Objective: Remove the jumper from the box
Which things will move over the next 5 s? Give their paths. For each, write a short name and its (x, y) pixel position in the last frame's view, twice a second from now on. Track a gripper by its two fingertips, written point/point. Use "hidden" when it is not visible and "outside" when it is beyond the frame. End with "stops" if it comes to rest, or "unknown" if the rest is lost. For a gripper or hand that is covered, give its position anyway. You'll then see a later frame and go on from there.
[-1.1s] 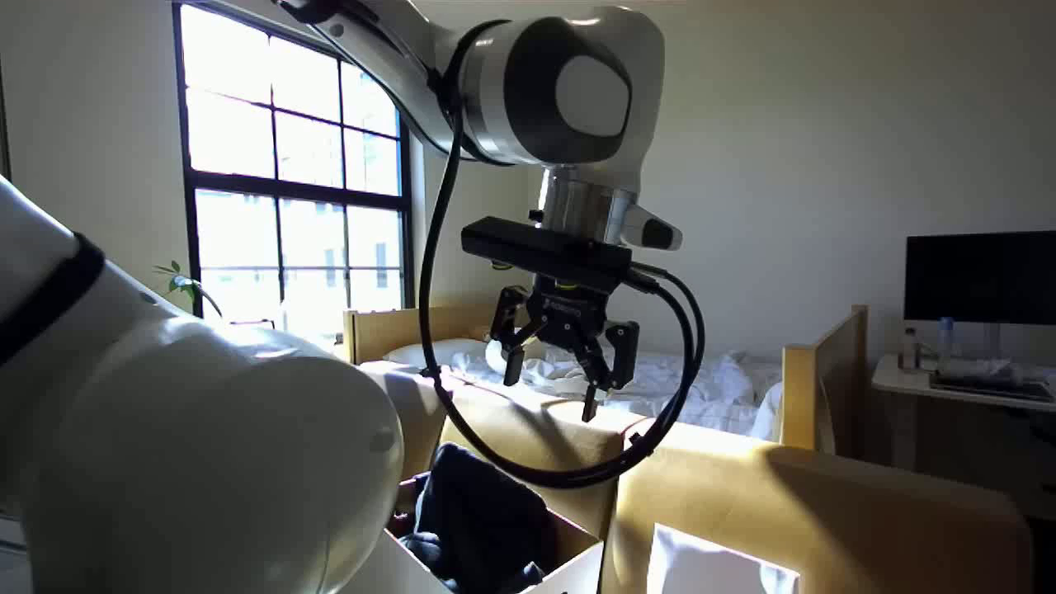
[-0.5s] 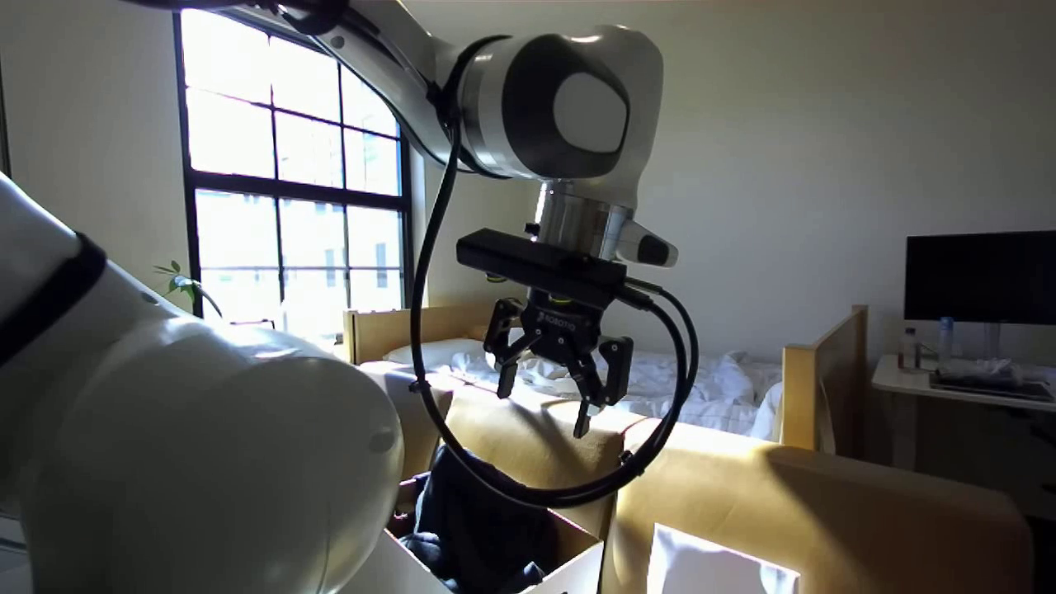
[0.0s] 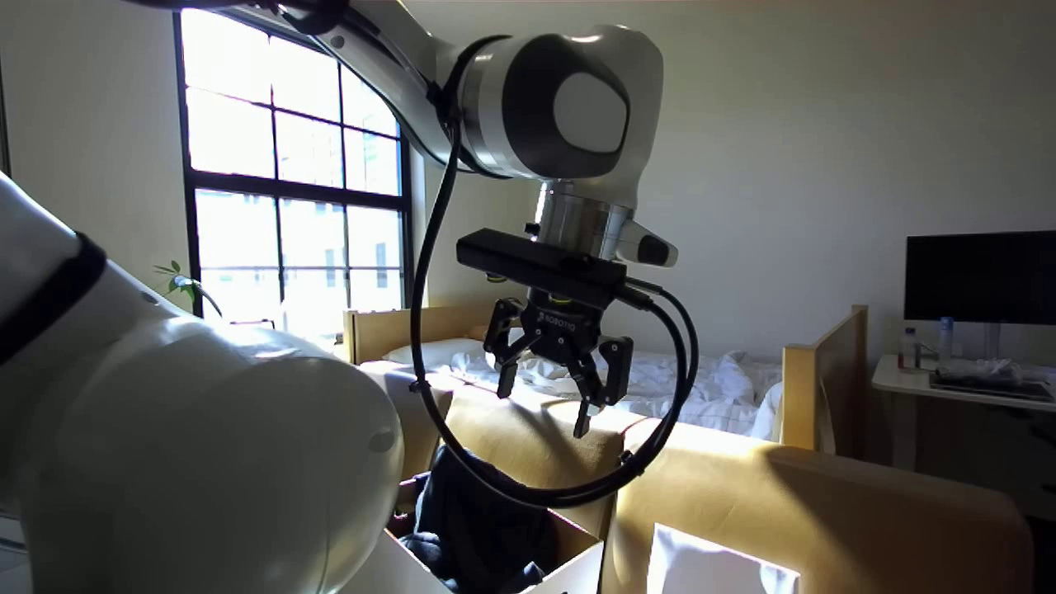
gripper: (578, 435)/(508, 401) (578, 435)/(508, 401) (580, 432)/(511, 405) (549, 423)/(495, 409) (540, 416)/(489, 404) (496, 416)/(451, 408) (466, 458)/(428, 445) (456, 490)/(420, 474) (431, 511)/(394, 497) (415, 513)/(397, 505) (431, 493)/(423, 490)

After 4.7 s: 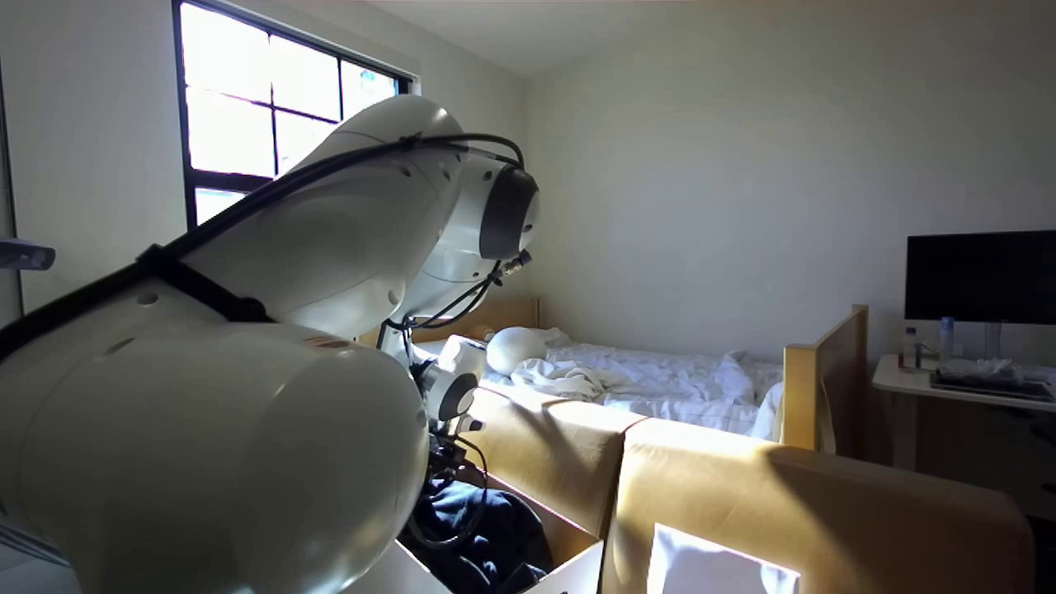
dark navy jumper: (472, 541) (474, 524) (484, 500) (516, 457) (556, 412) (653, 408) (751, 404) (740, 466) (771, 528) hidden hidden
gripper: (416, 506)/(406, 502) (453, 470)/(446, 468) (469, 406)/(461, 403) (537, 322)/(528, 320) (546, 264)/(537, 262) (592, 261)/(583, 261) (676, 201)/(663, 203) (692, 258)/(679, 259) (795, 375)/(779, 375) (777, 426)/(733, 420) (775, 394)/(705, 381)

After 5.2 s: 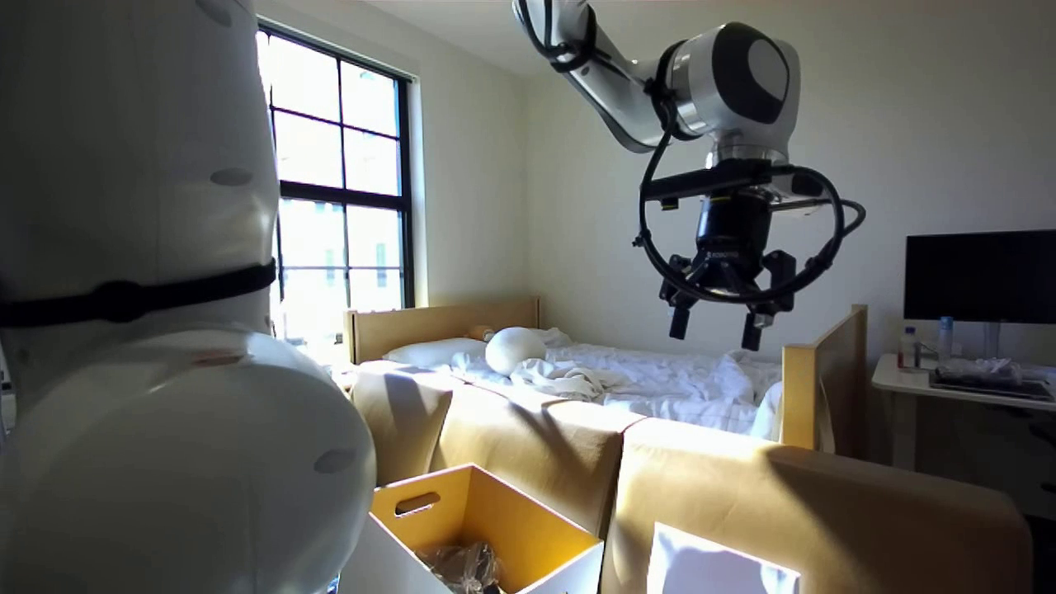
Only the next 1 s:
gripper: (747, 348)/(680, 339) (572, 263)/(522, 252) (527, 272)/(482, 276)

